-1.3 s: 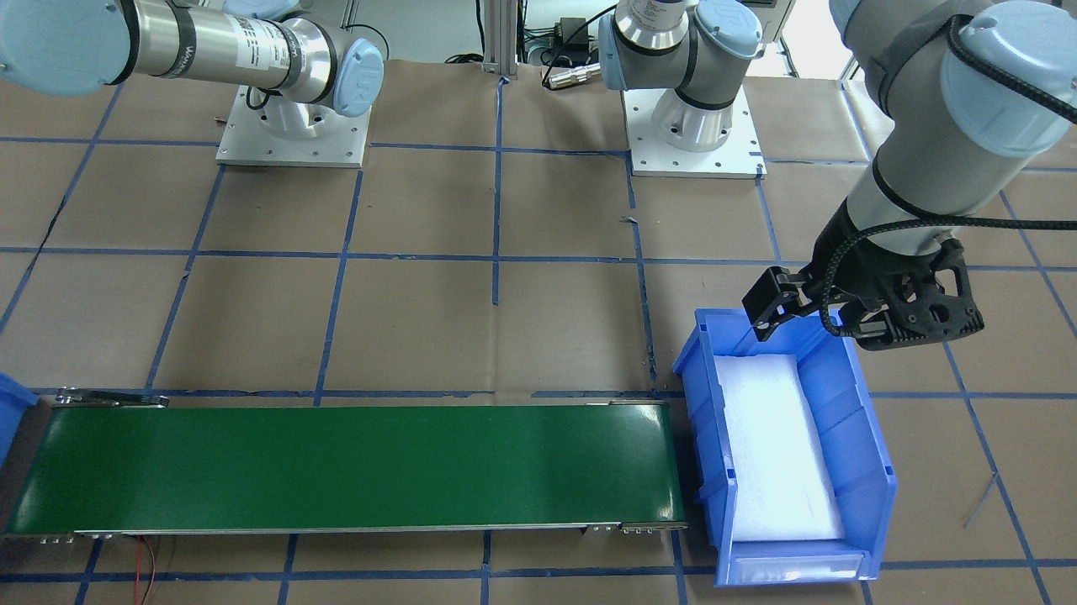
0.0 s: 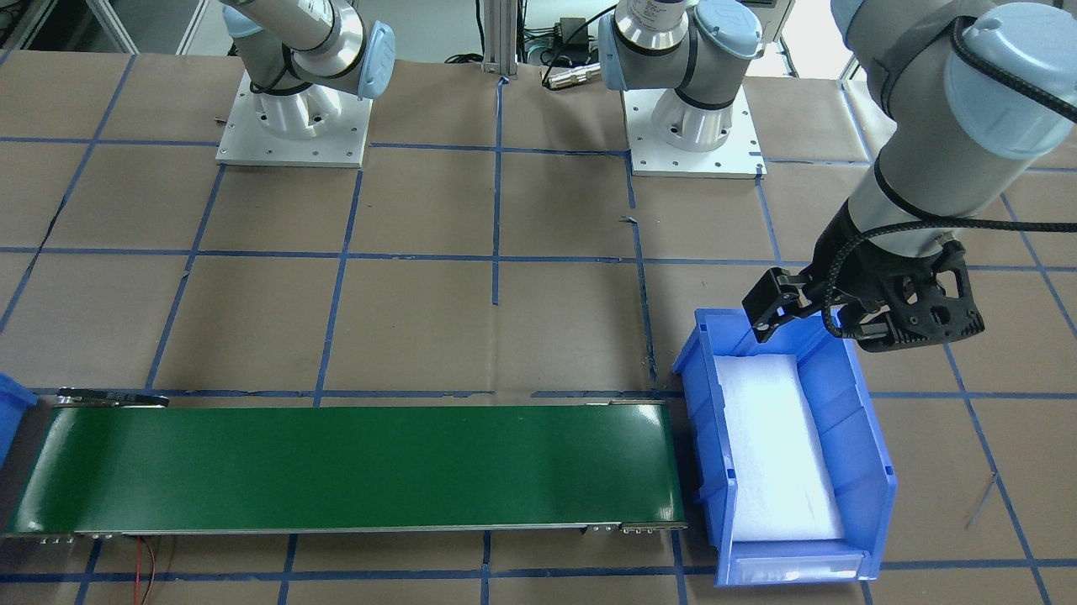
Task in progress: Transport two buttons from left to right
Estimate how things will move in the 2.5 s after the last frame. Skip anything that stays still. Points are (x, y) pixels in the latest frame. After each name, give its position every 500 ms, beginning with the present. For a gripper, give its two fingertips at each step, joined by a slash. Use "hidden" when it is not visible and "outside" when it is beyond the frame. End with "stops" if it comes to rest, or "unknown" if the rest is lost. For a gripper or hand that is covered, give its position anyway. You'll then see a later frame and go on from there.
robot's left gripper: (838, 325)/(760, 336) (837, 327)/(760, 338) (835, 328)/(758, 338) (838, 317)/(759, 327) (839, 303)/(763, 314) (846, 273)/(769, 286)
robot's right gripper: outside (137, 355)/(57, 362) (213, 292)/(119, 305) (267, 274)/(170, 283) (272, 259)/(176, 262) (276, 249)/(183, 249)

